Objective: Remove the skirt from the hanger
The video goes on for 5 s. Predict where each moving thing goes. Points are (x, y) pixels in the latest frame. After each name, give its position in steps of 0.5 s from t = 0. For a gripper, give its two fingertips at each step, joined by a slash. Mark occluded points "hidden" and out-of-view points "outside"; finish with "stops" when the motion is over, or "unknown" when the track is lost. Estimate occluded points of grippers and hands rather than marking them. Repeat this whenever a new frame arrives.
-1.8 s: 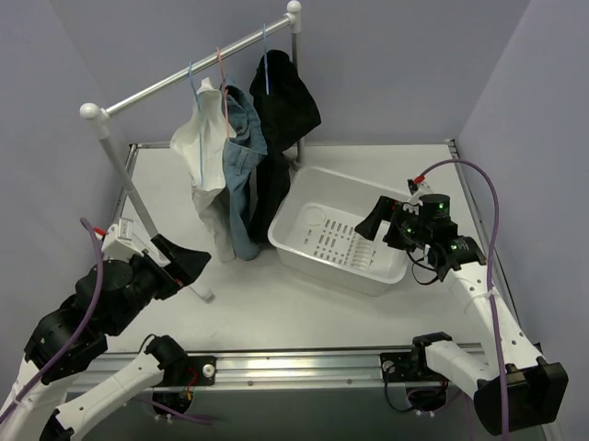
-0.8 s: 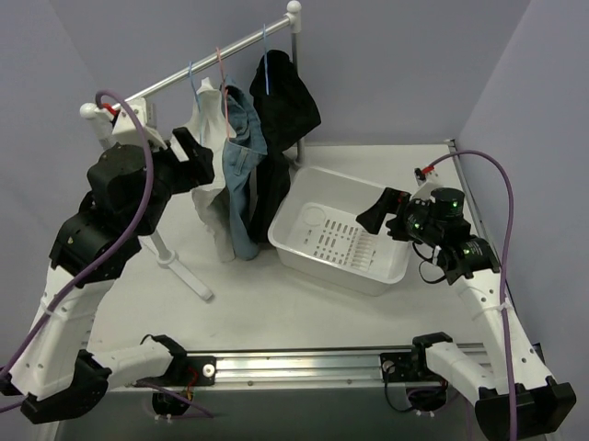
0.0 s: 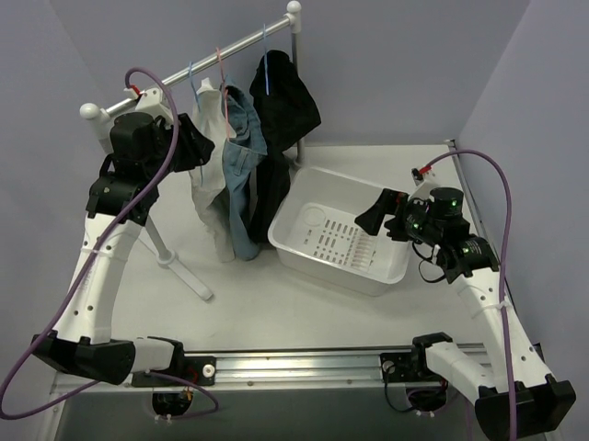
white skirt: (208, 165) (211, 165) (207, 168) (206, 191) (205, 225) (210, 279) (212, 272) (206, 255) (199, 246) stops
light blue wire hanger: (200, 129) (202, 129) (196, 126) (189, 155) (184, 194) (188, 255) (190, 233) (181, 212) (173, 205) stops
robot's left gripper: (196, 144)/(213, 141) (208, 135)/(209, 135) (204, 132)/(205, 131) (200, 139)/(201, 138) (190, 199)/(191, 198) (197, 256)/(197, 256) (202, 247)/(202, 247) (187, 209)/(187, 209) (175, 212)/(176, 211) (179, 211)/(180, 211) (183, 209)/(184, 208)
robot's right gripper: (357, 219)/(382, 223) (357, 216)/(383, 219) (357, 216)/(383, 219) (357, 217)/(383, 220) (355, 219)/(381, 222) (318, 233)/(341, 232) (269, 258)/(286, 247) (240, 263)/(261, 250) (212, 260)/(239, 256) (201, 249)/(229, 251) (205, 258)/(218, 259)

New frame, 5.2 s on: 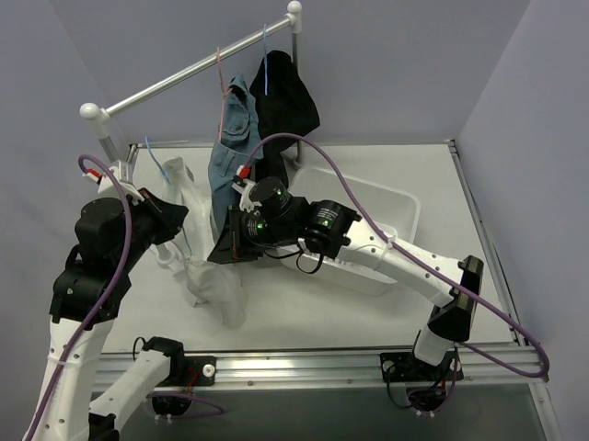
white skirt: (197, 244) (204, 252) (208, 257) (201, 252) (211, 262) (215, 269) (213, 271) (211, 274) (210, 274) (203, 274) (200, 276)
light blue wire hanger: (176, 203) (182, 200) (190, 204) (188, 204) (184, 208) (190, 213) (192, 214) (193, 215) (188, 215) (180, 213) (179, 213)
robot's left gripper: (184, 207)/(184, 207) (185, 199)/(186, 198) (195, 197)/(195, 197) (190, 196)/(191, 196) (187, 201)/(188, 200) (200, 200)/(201, 200) (198, 198)/(199, 198) (196, 201)/(197, 201) (192, 204)/(193, 204) (182, 201)/(182, 200) (188, 193)/(188, 193)
robot's right gripper: (209, 262)/(209, 262) (203, 280)/(203, 280) (205, 287)/(205, 287) (198, 305)/(198, 305) (215, 281)/(215, 281) (197, 305)/(197, 305) (197, 301)/(197, 301) (184, 305)/(184, 305) (206, 308)/(206, 308) (221, 305)/(221, 305) (185, 301)/(185, 301)

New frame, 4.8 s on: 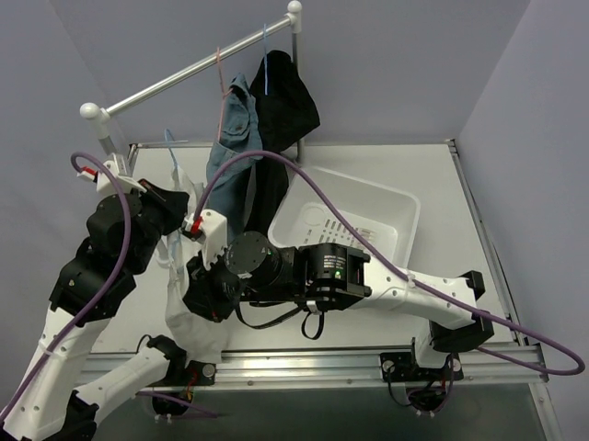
white skirt: (195, 276) (206, 276) (204, 276) (200, 273) (213, 272) (226, 273) (242, 274) (261, 245) (303, 203) (337, 167) (336, 193)
light blue wire hanger: (177, 210) (181, 216) (183, 218) (183, 219) (187, 217) (190, 216) (179, 244) (158, 284) (163, 293) (173, 285) (176, 261)
robot's left gripper: (183, 193)/(183, 193) (190, 196)/(191, 196) (188, 201)/(189, 201) (189, 204)/(189, 204) (192, 205)/(193, 205) (186, 196)/(187, 196) (188, 225)/(188, 224) (129, 276)/(130, 276) (156, 276)/(156, 276) (173, 269)/(173, 269) (178, 244)/(179, 244)
robot's right gripper: (182, 307)/(182, 307) (197, 287)/(197, 287) (188, 292)/(188, 292) (179, 287)/(179, 287) (180, 312)/(180, 312) (236, 306)/(236, 306) (250, 248)/(250, 248) (256, 188)/(256, 188) (333, 96)/(333, 96) (366, 47)/(366, 47) (354, 118)/(354, 118)

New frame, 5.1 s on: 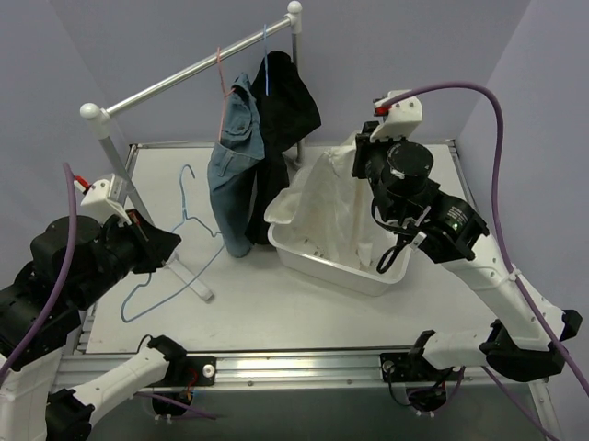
white skirt: (333, 208) (340, 229) stops
light blue wire hanger: (177, 254) (177, 207) (167, 192) (146, 182) (150, 189) (150, 177) (153, 180) (154, 166) (165, 176) (158, 171) (160, 160)
blue denim skirt: (234, 164) (231, 157) (230, 163) (239, 169) (235, 160) (231, 164) (230, 164) (231, 164) (230, 165) (229, 165) (235, 152)
robot's left gripper: (178, 236)/(178, 236) (178, 189)/(179, 188) (160, 178)/(160, 178) (143, 163)/(144, 163) (147, 173)/(148, 173) (141, 154)/(142, 154) (150, 162)/(150, 162) (143, 176)/(160, 169) (141, 190)/(165, 182) (149, 211)/(172, 207) (160, 226)/(182, 226)
robot's right gripper: (359, 134)/(359, 134) (354, 176)/(383, 180) (336, 190)/(371, 193) (316, 157)/(350, 159) (262, 159)/(296, 156) (257, 150)/(290, 147) (243, 145)/(273, 143) (221, 128)/(242, 131) (209, 115)/(228, 118) (197, 123)/(208, 124) (211, 119)/(211, 119)

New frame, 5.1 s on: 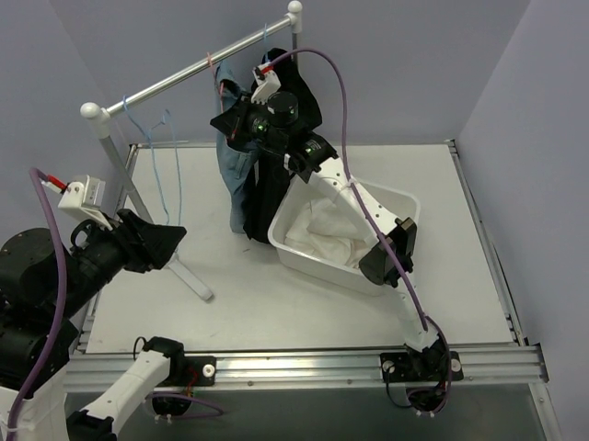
light blue wire hanger: (163, 157) (142, 153) (160, 154) (148, 166) (161, 167) (153, 171) (152, 175) (150, 169) (156, 170) (152, 172) (143, 176)
blue denim skirt: (237, 147) (230, 152) (232, 151) (234, 152) (236, 166) (246, 203) (252, 232) (252, 244) (244, 271) (245, 261) (247, 257)
pink wire hanger: (223, 106) (218, 109) (220, 107) (222, 107) (226, 122) (232, 156) (232, 184) (229, 193) (221, 200) stops
robot's left gripper: (163, 226)/(185, 227) (172, 221)/(193, 223) (184, 210)/(204, 212) (190, 207)/(209, 208) (204, 200)/(220, 199) (207, 183)/(223, 183) (204, 171)/(223, 174) (203, 172)/(223, 177) (215, 177)/(217, 177) (209, 175)/(210, 175) (209, 176)/(210, 176)
robot's right gripper: (211, 120)/(211, 120) (207, 124)/(207, 124) (209, 119)/(209, 119) (208, 116)/(208, 116) (215, 141)/(215, 141) (226, 177)/(226, 177) (227, 198)/(227, 198) (218, 207)/(218, 207) (205, 219)/(205, 219) (219, 214)/(236, 212) (269, 221)/(287, 215)

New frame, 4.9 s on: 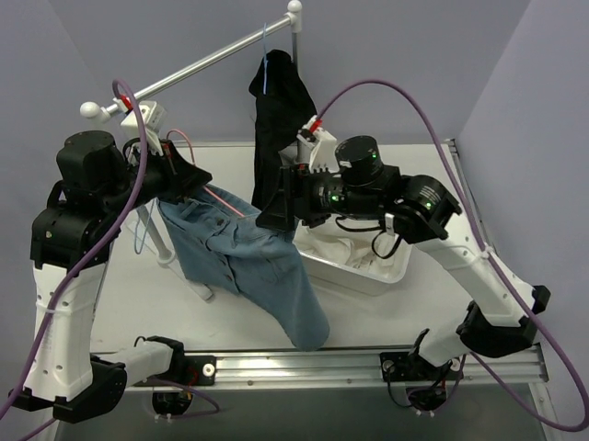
light blue wire hanger: (143, 176) (144, 176) (145, 175) (147, 175) (152, 174) (158, 172) (162, 169) (161, 165) (160, 163) (156, 161) (156, 160)
blue denim skirt: (247, 257) (247, 255) (247, 256) (247, 254) (249, 256) (256, 268) (273, 277) (323, 231) (371, 187) (341, 161) (332, 181)
pink wire hanger: (219, 200) (220, 201) (221, 201) (221, 199) (226, 196) (231, 189) (232, 181) (233, 202) (234, 221) (232, 227) (234, 227)
robot's left gripper: (209, 175)/(210, 175) (211, 176)/(212, 176) (211, 176)/(212, 176) (206, 171)/(207, 171) (203, 165)/(204, 165) (211, 155)/(212, 155) (212, 137)/(213, 137) (215, 155)/(216, 155) (225, 169)/(226, 169) (224, 178)/(224, 178) (226, 181)/(226, 181)
robot's right gripper: (258, 221)/(279, 215) (274, 226)/(289, 220) (274, 222)/(278, 220) (275, 220)/(275, 220) (296, 245)/(296, 245) (305, 258)/(305, 258) (274, 227)/(274, 227) (336, 132)/(336, 132) (383, 68)/(383, 68) (378, 31)/(378, 31) (363, 73)/(363, 73)

